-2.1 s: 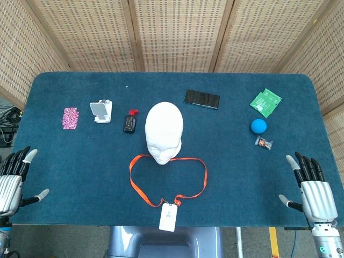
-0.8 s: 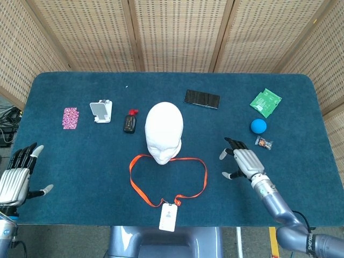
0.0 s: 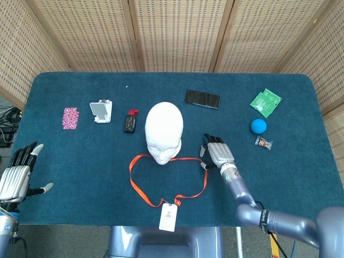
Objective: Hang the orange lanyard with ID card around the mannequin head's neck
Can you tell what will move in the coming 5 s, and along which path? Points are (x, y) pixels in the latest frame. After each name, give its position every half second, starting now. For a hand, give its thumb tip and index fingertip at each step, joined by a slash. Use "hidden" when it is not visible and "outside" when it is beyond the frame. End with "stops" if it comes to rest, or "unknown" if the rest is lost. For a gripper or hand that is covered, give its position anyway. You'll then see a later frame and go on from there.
left robot hand: (53, 184)/(43, 145) (54, 184)/(45, 145) (54, 184)/(46, 144) (64, 179)/(58, 142) (95, 165)/(98, 141) (123, 156)/(125, 148) (136, 156)/(137, 151) (142, 158)/(143, 154) (143, 158)/(143, 156) (142, 160)/(141, 158) (138, 164)/(137, 163)
right robot hand: (201, 163)/(201, 156) (199, 164)/(200, 159) (198, 163)/(199, 161) (199, 163)/(200, 162) (199, 164)/(200, 163) (199, 165)/(200, 163) (198, 166)/(199, 164) (199, 167)/(200, 165) (199, 167)/(200, 166) (199, 169)/(200, 167) (197, 176)/(198, 174)

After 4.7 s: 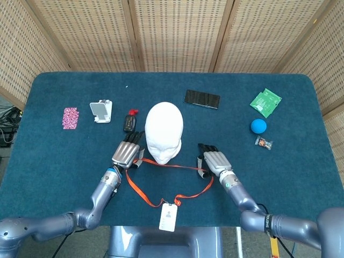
orange lanyard with ID card: (168, 193) (167, 197) (167, 199) (168, 200) (167, 200) (167, 198) (167, 192) (171, 173) (172, 148) (171, 142) (170, 135)
left robot hand: (141, 161)/(140, 159) (136, 167)/(135, 165) (137, 172)/(135, 170) (138, 173)/(136, 171) (134, 171)/(132, 170) (132, 168)/(131, 166) (132, 160)/(131, 158) (134, 145)/(132, 143) (132, 129)/(130, 127) (134, 114)/(131, 113) (136, 101)/(133, 101)
right robot hand: (198, 170)/(199, 169) (196, 180)/(197, 177) (196, 189)/(196, 187) (198, 192)/(198, 190) (197, 196)/(198, 194) (199, 194)/(200, 192) (203, 181)/(204, 179) (205, 158)/(206, 155) (203, 138)/(204, 135) (199, 120)/(200, 118) (199, 102)/(200, 100)

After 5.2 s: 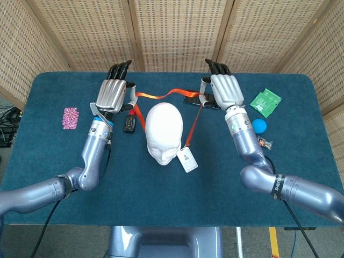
orange lanyard with ID card: (169, 132) (174, 141) (169, 144) (167, 145) (167, 145) (167, 145) (167, 145) (167, 145) (166, 151) (165, 159) (164, 162)
left robot hand: (137, 97)/(134, 96) (143, 109)/(142, 72) (131, 111)/(128, 70) (95, 130)/(87, 89) (59, 159)/(45, 119) (51, 172)/(37, 132) (56, 173)/(44, 133) (58, 173)/(46, 133) stops
right robot hand: (200, 95)/(201, 93) (200, 108)/(200, 76) (221, 108)/(225, 72) (247, 120)/(247, 94) (249, 146)/(243, 133) (225, 164)/(217, 156) (203, 171)/(196, 164) (194, 170)/(189, 163) (195, 181)/(190, 175) (190, 197)/(184, 191) (188, 201)/(181, 195)

